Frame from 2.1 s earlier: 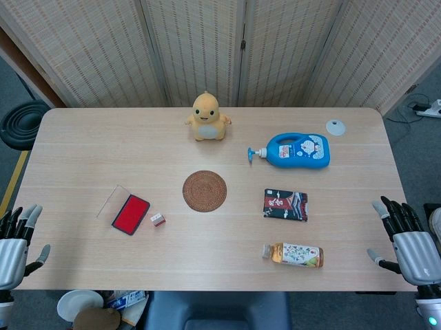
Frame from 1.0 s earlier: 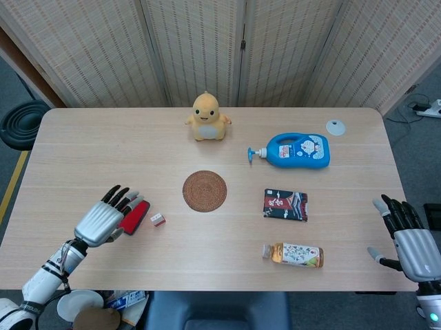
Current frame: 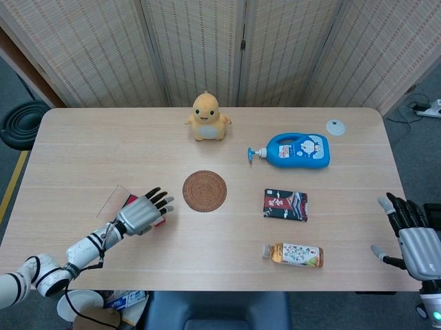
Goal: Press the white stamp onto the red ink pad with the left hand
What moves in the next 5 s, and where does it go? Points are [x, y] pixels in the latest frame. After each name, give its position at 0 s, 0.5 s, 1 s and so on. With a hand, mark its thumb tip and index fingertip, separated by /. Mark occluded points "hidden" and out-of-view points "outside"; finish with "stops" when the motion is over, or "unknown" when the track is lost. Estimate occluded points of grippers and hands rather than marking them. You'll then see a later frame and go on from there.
small white stamp with red base: [158, 220] [158, 220] [158, 220] [158, 220] [157, 220] [156, 221] [155, 220] [150, 219] [138, 215] [133, 214] [133, 215]
left robot hand: [151, 228]/[172, 208] [153, 227]/[173, 212] [151, 225]/[169, 212] [150, 223]/[165, 210] [151, 223]/[165, 212] [150, 223]/[164, 212] [149, 223]/[163, 211] [144, 222]/[158, 210] [131, 219]/[145, 206] [127, 218]/[140, 206] [127, 219]/[140, 206]
right robot hand: [372, 246]/[380, 199] [374, 245]/[382, 197] [375, 245]/[383, 197] [377, 243]/[386, 195] [378, 243]/[387, 196] [378, 243]/[388, 195] [378, 243]/[387, 195] stops

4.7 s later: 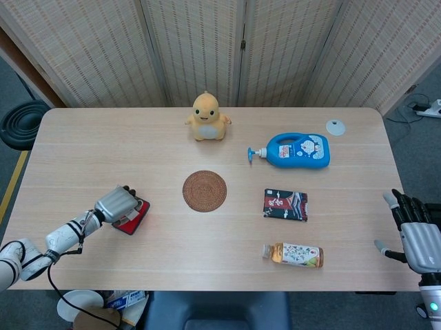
small white stamp with red base: [132, 214] [133, 215] [133, 215] [132, 216] [133, 218] [138, 222] [144, 228] [145, 229] stops
left robot hand: [127, 219]/[140, 206] [127, 219]/[140, 207] [127, 219]/[140, 207] [127, 220]/[140, 209] [128, 222]/[141, 210] [132, 226]/[145, 213] [139, 232]/[152, 219] [140, 234]/[152, 221] [139, 234]/[152, 221] [138, 235]/[152, 221] [135, 235]/[151, 217]
right robot hand: [376, 241]/[385, 194] [375, 242]/[384, 194] [375, 242]/[384, 195] [374, 242]/[383, 195] [375, 243]/[384, 195] [375, 244]/[383, 196] [373, 249]/[381, 200] [374, 251]/[381, 201] stops

